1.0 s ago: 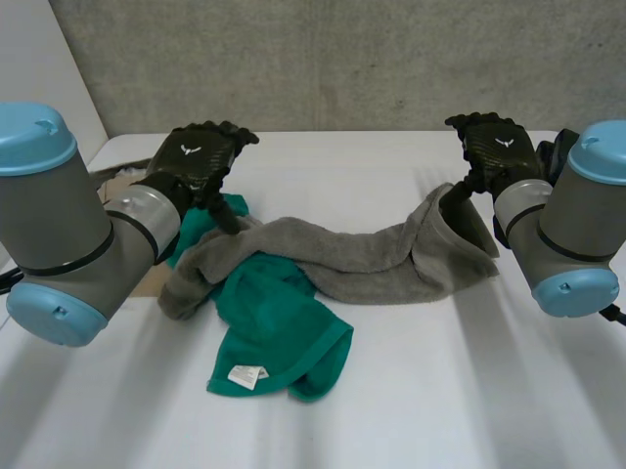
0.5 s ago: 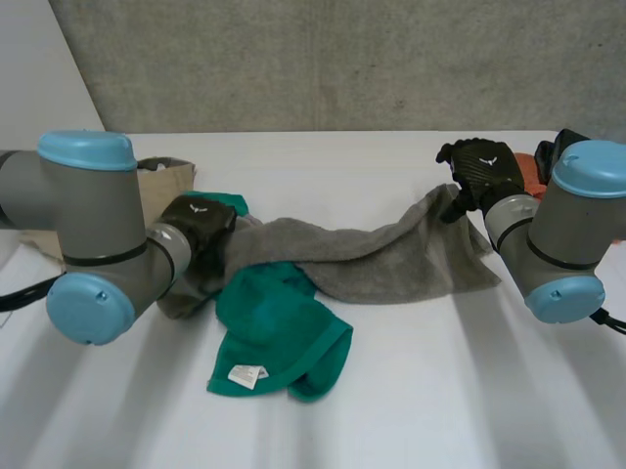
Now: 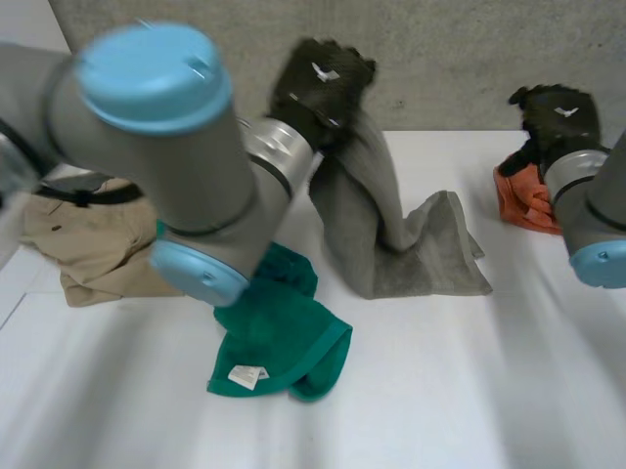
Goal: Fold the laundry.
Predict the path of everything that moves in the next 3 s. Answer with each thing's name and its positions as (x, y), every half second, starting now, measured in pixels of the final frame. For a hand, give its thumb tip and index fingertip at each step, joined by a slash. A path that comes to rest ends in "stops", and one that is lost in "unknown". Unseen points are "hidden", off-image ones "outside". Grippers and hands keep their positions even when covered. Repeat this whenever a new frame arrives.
grey towel: (393, 227) (396, 257) stops
green towel with white tag: (264, 305) (264, 305) (188, 197) (118, 203) (100, 212) stops
left robot hand: (339, 140)/(364, 106) (244, 307)/(295, 229) (134, 155)/(157, 122) (73, 174)/(85, 112) (254, 238)/(292, 157) (341, 272)/(371, 230) (331, 248)/(351, 218)
right robot hand: (502, 172)/(511, 101) (487, 185)/(491, 111) (466, 206)/(464, 134) (455, 215)/(451, 142) (474, 227)/(447, 160) (462, 249)/(437, 204) (447, 237)/(431, 210)

